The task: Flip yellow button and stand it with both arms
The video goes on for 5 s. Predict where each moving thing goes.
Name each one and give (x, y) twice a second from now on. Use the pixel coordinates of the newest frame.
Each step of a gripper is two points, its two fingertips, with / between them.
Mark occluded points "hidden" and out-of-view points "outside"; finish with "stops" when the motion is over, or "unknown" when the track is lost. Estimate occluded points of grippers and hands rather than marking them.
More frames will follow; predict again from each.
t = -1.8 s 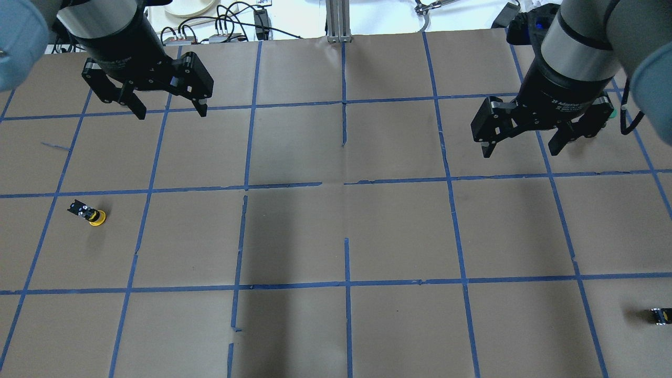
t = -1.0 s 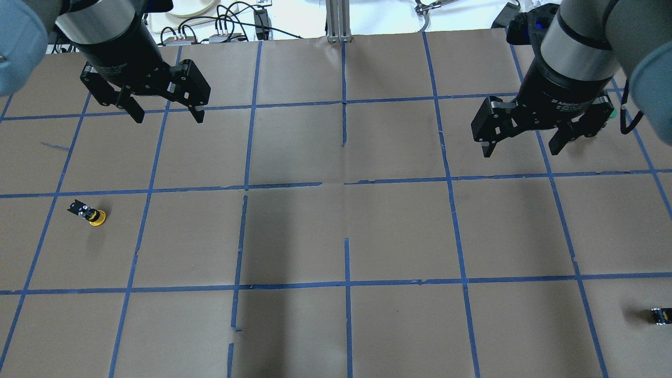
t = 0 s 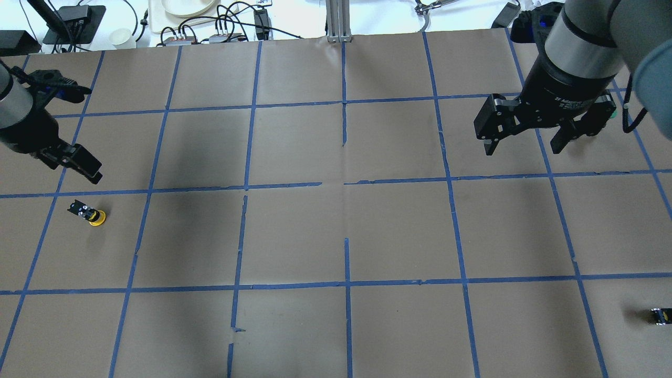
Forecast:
yellow push button: (87, 213) (87, 213) (87, 213) (87, 213) (87, 213) (87, 213) (87, 213) (87, 211) (118, 202) (183, 184) (261, 160)
robot's left gripper: (59, 166)/(98, 179) (43, 185)/(77, 197) (56, 188)/(87, 200) (65, 202)/(94, 212) (63, 201)/(92, 213) (66, 203)/(95, 214) (70, 205)/(94, 215) (74, 203)/(87, 210) (94, 191)/(106, 197) (175, 181)/(187, 183) (264, 156)/(273, 149)
robot's right gripper: (490, 150)/(551, 149) (487, 169)/(547, 168) (486, 177)/(546, 178) (484, 181)/(542, 180) (486, 168)/(545, 168) (478, 168)/(536, 168) (470, 169)/(526, 170) (470, 170)/(526, 172) (470, 166)/(526, 170) (431, 123)/(477, 154) (407, 74)/(434, 124)

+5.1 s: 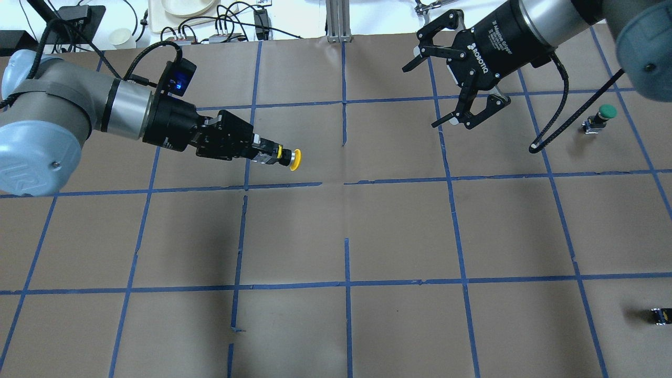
yellow push button: (277, 155) (308, 129) (330, 110) (332, 105) (332, 102) (332, 101) (332, 101) (334, 98) (345, 90) (430, 98) (519, 136)
robot's left gripper: (274, 150)/(282, 141) (308, 129)/(309, 113) (320, 118)/(321, 99) (322, 114)/(322, 94) (323, 111)/(322, 90) (323, 110)/(322, 89) (323, 110)/(322, 89) (323, 112)/(323, 91) (314, 126)/(314, 79) (292, 141)/(308, 103) (253, 150)/(287, 129)
robot's right gripper: (406, 71)/(431, 122) (395, 76)/(416, 129) (381, 70)/(400, 126) (357, 74)/(376, 129) (349, 79)/(367, 133) (344, 74)/(361, 127) (341, 86)/(352, 120) (341, 89)/(348, 114) (357, 80)/(364, 104) (428, 85)/(437, 107) (516, 119)/(530, 135)

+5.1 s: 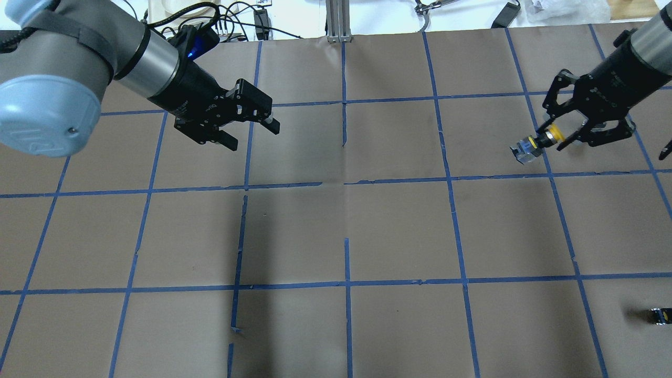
yellow push button: (537, 144) (593, 165) (636, 182) (641, 189) (637, 197) (632, 203) (630, 204) stops
robot's left gripper: (241, 147)/(279, 130) (186, 140)/(233, 136) (168, 141)/(218, 141) (161, 138)/(212, 140) (163, 138)/(213, 140) (163, 137)/(214, 138) (162, 136)/(213, 137) (159, 135)/(211, 136) stops
robot's right gripper: (531, 128)/(547, 143) (616, 163)/(636, 175) (645, 175)/(664, 187) (646, 182)/(663, 194) (644, 187)/(662, 199) (636, 196)/(654, 207) (636, 195)/(656, 207) (629, 185)/(670, 210) (628, 164)/(671, 189) (600, 121)/(653, 140) (524, 113)/(585, 123)

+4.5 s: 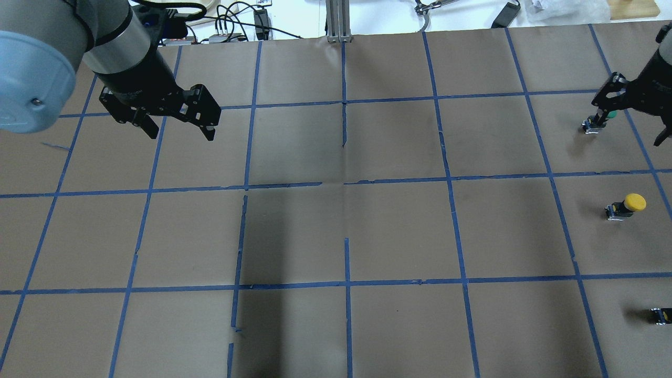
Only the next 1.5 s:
robot's right gripper: (597, 118)/(651, 137) (519, 114)/(580, 124) (475, 137)/(535, 143) (475, 137)/(534, 143)

